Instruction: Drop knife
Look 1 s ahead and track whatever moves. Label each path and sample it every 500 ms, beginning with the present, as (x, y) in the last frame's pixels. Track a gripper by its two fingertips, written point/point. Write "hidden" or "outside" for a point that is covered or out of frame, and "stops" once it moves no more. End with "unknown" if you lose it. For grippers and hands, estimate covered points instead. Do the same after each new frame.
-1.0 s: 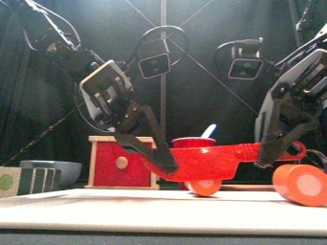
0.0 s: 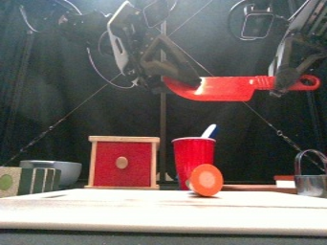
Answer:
red toy knife: (236, 87) (271, 82) (307, 124)
left gripper: (199, 84)/(194, 87) (206, 62)/(201, 91) (193, 54)/(191, 84)
right gripper: (278, 94)/(272, 92) (325, 78)/(313, 82) outside

